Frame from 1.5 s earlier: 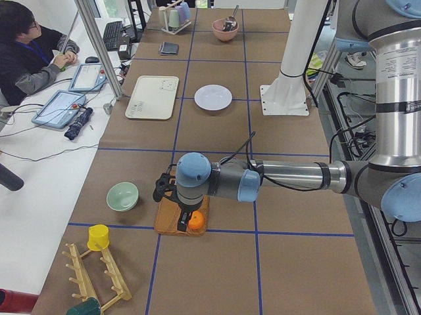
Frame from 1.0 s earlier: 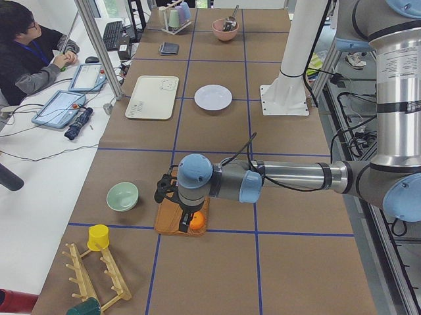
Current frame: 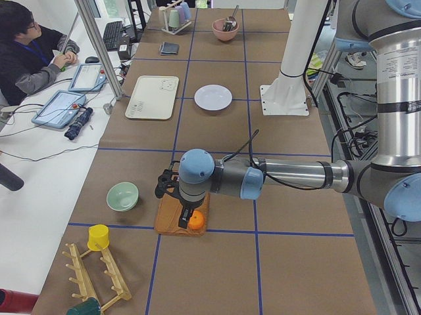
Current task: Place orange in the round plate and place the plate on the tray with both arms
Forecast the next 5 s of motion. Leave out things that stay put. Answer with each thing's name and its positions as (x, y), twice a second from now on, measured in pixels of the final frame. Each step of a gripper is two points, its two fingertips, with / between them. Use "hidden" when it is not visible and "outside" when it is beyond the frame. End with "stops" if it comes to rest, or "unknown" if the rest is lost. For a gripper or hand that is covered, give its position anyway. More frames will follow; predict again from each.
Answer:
orange: (195, 220) (195, 220) (195, 220) (195, 220) (195, 220) (195, 220) (195, 220) (195, 220) (195, 220) (195, 213) (190, 176)
robot's left gripper: (185, 223)/(194, 199) (174, 215)/(185, 193) (163, 209)/(176, 188) (160, 211)/(174, 191) (176, 227)/(187, 206) (189, 226)/(198, 206) (191, 228)/(200, 209) (190, 230)/(200, 212) (190, 228)/(199, 210) (191, 227)/(198, 212) (182, 195)/(190, 182)
robot's right gripper: (209, 6)/outside (198, 2)/outside (203, 5)/(200, 0) (201, 4)/(198, 0) (200, 11)/(199, 8) (200, 25)/(201, 21) (202, 30)/(202, 25) stops

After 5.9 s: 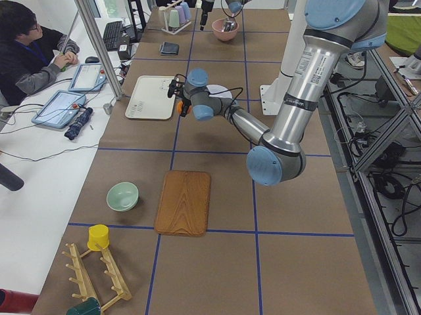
orange: (182, 108) (195, 103) (208, 98) (214, 95) stops
robot's left gripper: (182, 115)/(186, 104) (199, 100)/(201, 90) (214, 100)/(215, 91) (212, 99)/(214, 89) (203, 94)/(206, 84) (181, 108)/(188, 98) (163, 158)/(175, 144) (162, 216)/(173, 195) (171, 248)/(182, 222) (176, 251)/(186, 225) (179, 253)/(189, 227)
robot's right gripper: (203, 32)/(203, 27) (203, 33)/(203, 28) (203, 33)/(202, 28) (203, 33)/(202, 29) (201, 34)/(201, 30) (197, 41)/(198, 39) (199, 53)/(203, 53) (208, 63)/(212, 64) (225, 75)/(230, 77) (229, 85)/(235, 87) (224, 89)/(229, 90)

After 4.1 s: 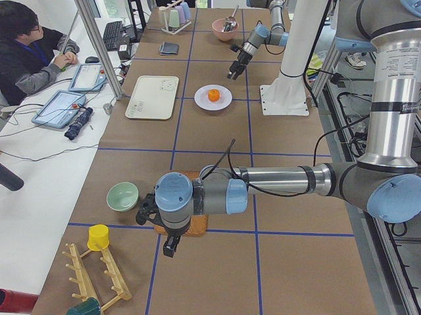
orange: (214, 95) (214, 95) (214, 95) (214, 95) (214, 95) (212, 94) (207, 92) (195, 88) (180, 88) (161, 90) (144, 91)
white round plate: (213, 97) (213, 97) (213, 97) (213, 97) (213, 98) (212, 97) (208, 94) (199, 86) (185, 84) (167, 86) (150, 89)
robot's right gripper: (229, 79)/(234, 81) (228, 86)/(233, 88) (223, 89)/(228, 90) (222, 91)/(226, 92) (221, 93)/(225, 93) (220, 92)/(222, 92) (216, 84)/(216, 84) (208, 75)/(208, 75) (191, 73)/(192, 74) (168, 79)/(168, 80) (162, 82)/(163, 83)

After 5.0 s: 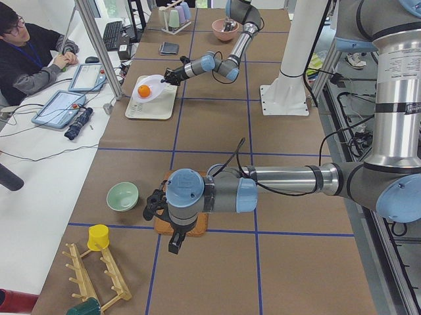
robot's left gripper: (177, 246)/(188, 221) (177, 246)/(188, 220) (177, 246)/(188, 220) (181, 247)/(191, 221) (190, 248)/(199, 222) (191, 241)/(195, 214) stops
robot's right gripper: (162, 82)/(163, 83) (165, 82)/(169, 85) (181, 85)/(188, 84) (188, 74)/(192, 66) (187, 45)/(187, 37) (191, 14)/(188, 6) outside (215, 1)/outside (219, 5)/outside (218, 4)/outside (215, 3)/outside

